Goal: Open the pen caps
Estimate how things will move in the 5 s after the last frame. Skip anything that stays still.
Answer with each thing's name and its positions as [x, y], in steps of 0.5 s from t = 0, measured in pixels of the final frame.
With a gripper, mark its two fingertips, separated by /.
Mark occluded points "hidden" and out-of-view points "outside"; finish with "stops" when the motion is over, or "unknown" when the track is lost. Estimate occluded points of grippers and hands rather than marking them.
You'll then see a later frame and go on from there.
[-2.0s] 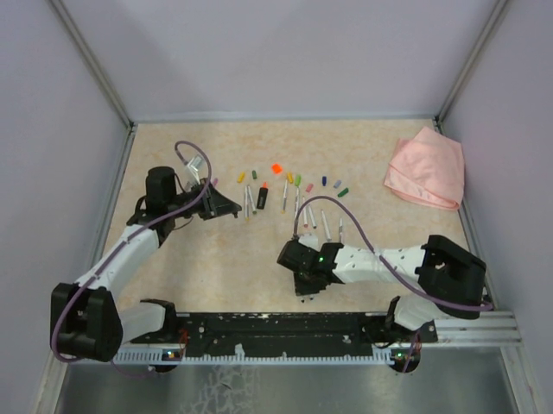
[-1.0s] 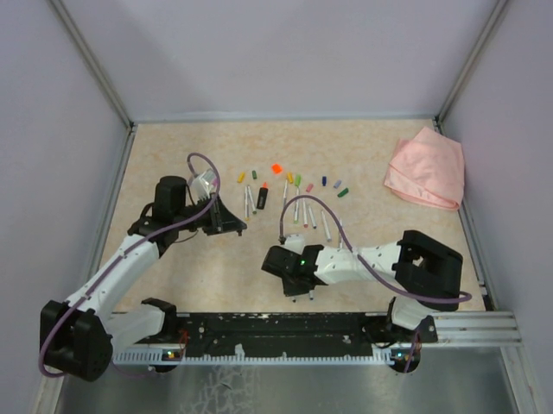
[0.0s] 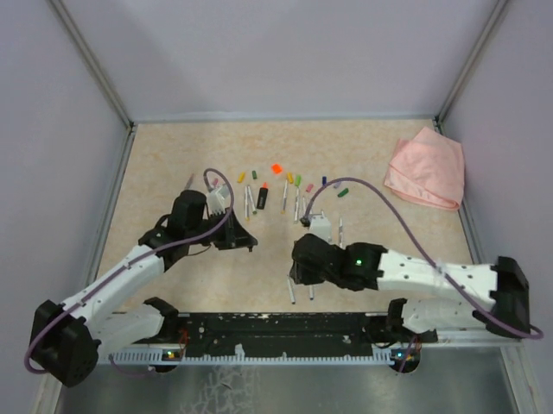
black pen cap: [251, 248] [269, 255] [283, 257] stops
white marker with pink tip: [207, 195] [207, 195] [207, 195] [207, 195] hidden hidden hidden [208, 195] [209, 199] [238, 199] [260, 202]
pink marker cap: [214, 181] [214, 181] [214, 181] [214, 181] hidden hidden hidden hidden [215, 183] [240, 178] [262, 180]
robot's left gripper: [255, 242]/[257, 242] [273, 252]/[275, 252] [285, 255]/[287, 255] [284, 253]/[291, 253] [253, 219]/[278, 223] [200, 197]/[226, 198] [204, 194]/[217, 195] [206, 197]/[212, 197] [210, 202]/[210, 202] [239, 198]/[239, 198] [270, 208]/[270, 208]
robot's right gripper: [291, 273]/[298, 272] [314, 262]/[323, 262] [318, 263]/[328, 262] [321, 262]/[331, 262] [313, 259]/[325, 257] [303, 240]/[325, 237] [292, 227]/[312, 223] [290, 225]/[309, 222] [282, 218]/[297, 214] [272, 206]/[283, 201] [272, 201]/[281, 198]

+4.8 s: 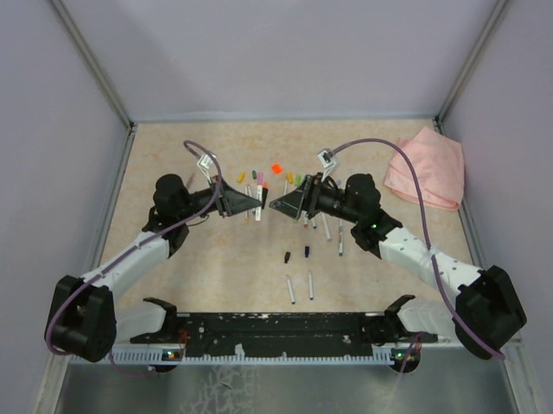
white marker with pink tip: [258, 201] [264, 204] [270, 208] [275, 211] [275, 218] [274, 220] [274, 219] [273, 217] [272, 214] [273, 209] [273, 207]
pink marker cap: [260, 179] [266, 181] [271, 184] [276, 187] [274, 193] [273, 195] [272, 195] [270, 193] [269, 191] [269, 185] [262, 157]
robot's left gripper: [260, 203]/[260, 203] [274, 209]/[274, 209] [277, 210]/[277, 210] [267, 203]/[271, 208] [260, 185]/[267, 191] [273, 192]/[274, 195] [277, 196]/[277, 196] [276, 187]/[276, 187] [275, 184]/[275, 185] [274, 180]/[274, 180] [263, 134]/[263, 134]
robot's right gripper: [271, 202]/[281, 199] [274, 198]/[280, 196] [269, 201]/[270, 200] [269, 202]/[270, 202] [267, 211]/[267, 210] [265, 212]/[266, 212] stops

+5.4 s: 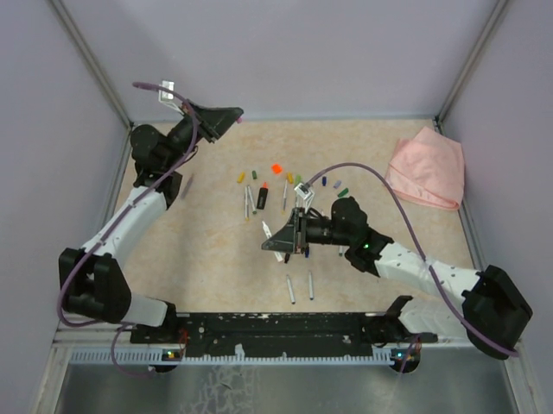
white marker with pink tip: [272, 241] [272, 270] [271, 293] [273, 295] [275, 297] [276, 296] [276, 289] [277, 283] stops
pink marker cap: [239, 118] [233, 177] [230, 225] [228, 236] [228, 241] [227, 242] [226, 242] [230, 244] [241, 250] [265, 250] [276, 250]
robot's left gripper: [240, 108]/[240, 108] [238, 188]/[238, 188] [234, 222]/[234, 222] [234, 233]/[234, 233] [233, 237]/[233, 237] [232, 237]/[232, 237] [231, 236]/[231, 236] [233, 239]/[233, 239] [245, 247]/[245, 247] [269, 248]/[269, 248] [277, 248]/[280, 248]
robot's right gripper: [263, 245]/[263, 245] [266, 277]/[267, 277] [268, 298]/[270, 298] [274, 298]/[276, 297] [274, 297]/[278, 297] [272, 297]/[278, 296] [276, 289]/[277, 288] [273, 279]/[280, 277] [275, 259]/[286, 255] [298, 256]/[317, 254] [303, 247]/[321, 246]

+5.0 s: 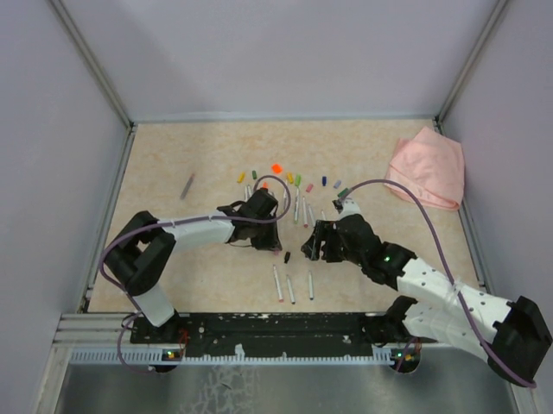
thin grey pen: [187, 186] [187, 186] hidden hidden [187, 186] [186, 186] [197, 194] [218, 210] [256, 215] [270, 214] [273, 216]
translucent peach pen cap: [192, 176] [192, 176] hidden hidden hidden hidden hidden [219, 197] [256, 199] [271, 197] [274, 198]
robot's left gripper: [277, 248]/[281, 248] [265, 241]/[275, 241] [226, 209]/[247, 214] [184, 190]/[211, 193] [182, 183]/[195, 184] [185, 186]/[187, 186] [192, 195]/[192, 195] [220, 207]/[220, 207] [257, 211]/[257, 211] [272, 215]/[272, 215] [274, 217]/[274, 217]
robot's right gripper: [303, 247]/[321, 246] [298, 247]/[316, 245] [291, 245]/[307, 240] [280, 246]/[297, 239] [284, 230]/[301, 225] [283, 228]/[300, 222] [282, 226]/[297, 219] [275, 219]/[285, 213] [270, 224]/[275, 221] [266, 232]/[272, 229] [266, 233]/[266, 233]

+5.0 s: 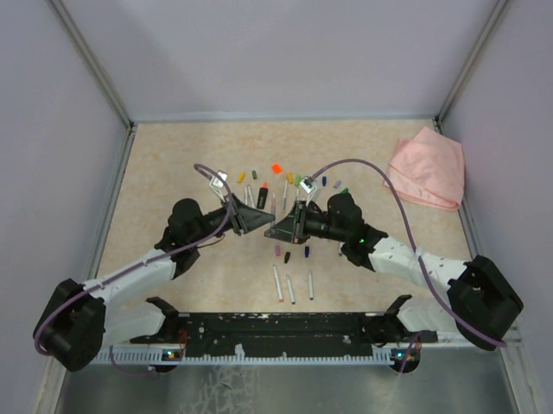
thin grey pen: [273, 216] [275, 220] [277, 225] [277, 227] [277, 227] [276, 227] [276, 215] [275, 197] [274, 183] [264, 209] [264, 234]
translucent peach pen cap: [274, 198] [276, 202] [277, 207] [277, 209] [277, 209] [276, 208] [276, 196] [274, 178] [273, 164] [240, 109] [226, 137]
robot's left gripper: [274, 217]/[274, 217] [258, 199]/[269, 201] [275, 199]/[281, 198] [281, 205]/[284, 204] [285, 208]/[285, 207] [285, 207]/[285, 207] [284, 203]/[284, 203] [278, 173]/[278, 173] [279, 155]/[279, 155] [215, 70]/[215, 70] [229, 128]/[229, 128]
robot's right gripper: [266, 233]/[266, 233] [268, 236]/[269, 236] [270, 238]/[270, 238] [270, 240]/[270, 240] [269, 242]/[269, 242] [267, 238]/[270, 237] [267, 231]/[267, 231] [265, 207]/[266, 207] [266, 190]/[267, 190] [254, 236]/[254, 235] [260, 240]/[260, 240]

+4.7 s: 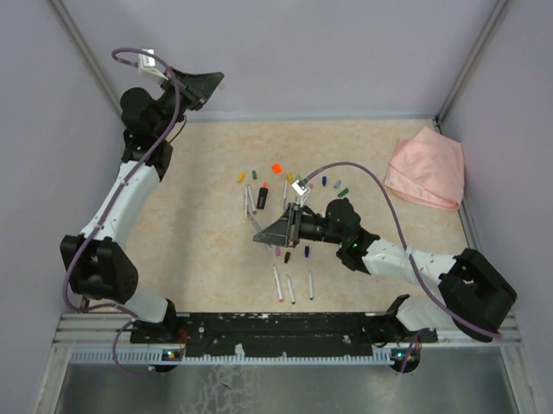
thin grey pen: [258, 229] [268, 236] [272, 239] [275, 241] [277, 239] [277, 239] [274, 247] [265, 267] [253, 280] [255, 287] [257, 291]
translucent peach pen cap: [220, 84] [230, 172] [242, 217] [253, 254] [259, 254] [261, 254] [261, 254] [261, 254] hidden hidden hidden
robot's left gripper: [219, 74]/[219, 74] [234, 164]/[234, 164] [250, 243]/[250, 243] [256, 253]/[257, 252] [259, 252]/[264, 251] [256, 248]/[263, 246] [234, 230]/[250, 227] [204, 209]/[229, 204] [192, 219]/[217, 215] [188, 219]/[215, 216] [181, 218]/[209, 216]
robot's right gripper: [254, 237]/[255, 237] [264, 243]/[264, 243] [267, 245]/[268, 245] [272, 248]/[272, 248] [273, 246]/[274, 246] [274, 246]/[274, 246] [271, 253]/[272, 253] [262, 278]/[263, 278] [252, 287]/[253, 286] [254, 293]/[255, 293] [254, 294]/[260, 291]

